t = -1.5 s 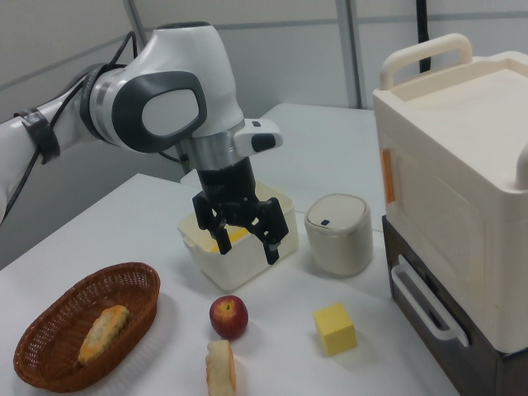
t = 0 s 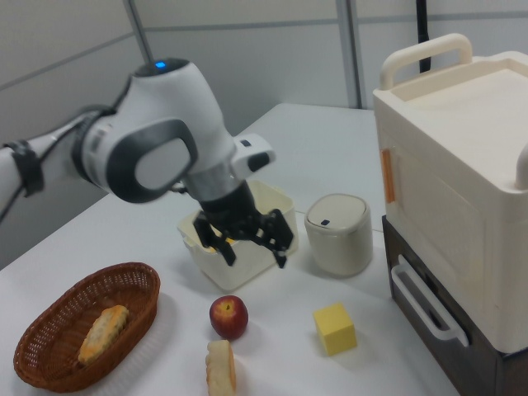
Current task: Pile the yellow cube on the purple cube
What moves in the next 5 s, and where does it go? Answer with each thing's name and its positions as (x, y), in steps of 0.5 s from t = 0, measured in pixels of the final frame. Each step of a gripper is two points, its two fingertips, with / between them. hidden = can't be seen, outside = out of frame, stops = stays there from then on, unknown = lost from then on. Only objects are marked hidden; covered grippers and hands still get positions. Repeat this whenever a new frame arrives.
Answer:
yellow cube: (334, 329) (334, 329) (334, 329) (326, 322) (315, 312) (310, 359) hidden hidden hidden hidden hidden
gripper: (283, 265)/(236, 263) (337, 290)/(290, 296) (353, 312)/(309, 323) (348, 318)/(315, 328) (333, 301)/(307, 307) (324, 339)/(292, 338) (337, 393)/(302, 387) outside outside outside outside

